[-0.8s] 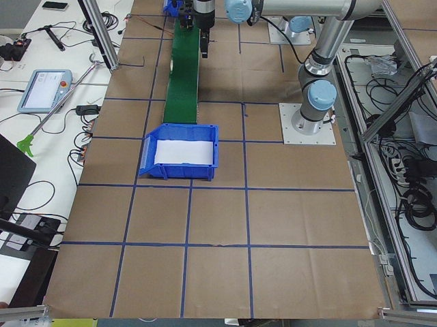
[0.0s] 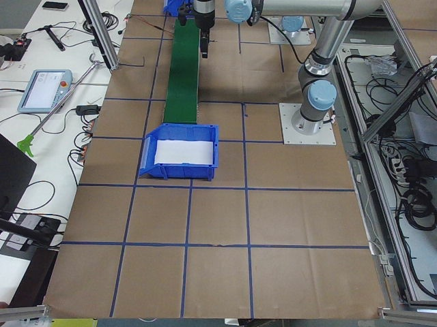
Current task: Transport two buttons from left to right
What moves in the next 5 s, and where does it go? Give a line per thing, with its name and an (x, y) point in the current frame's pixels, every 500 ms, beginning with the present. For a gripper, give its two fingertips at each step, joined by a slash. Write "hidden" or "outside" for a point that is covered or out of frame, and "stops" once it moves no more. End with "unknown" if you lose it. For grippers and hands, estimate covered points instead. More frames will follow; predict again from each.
robot's right gripper: outside outside outside outside (187, 2)/outside (186, 3)/outside outside outside outside outside outside

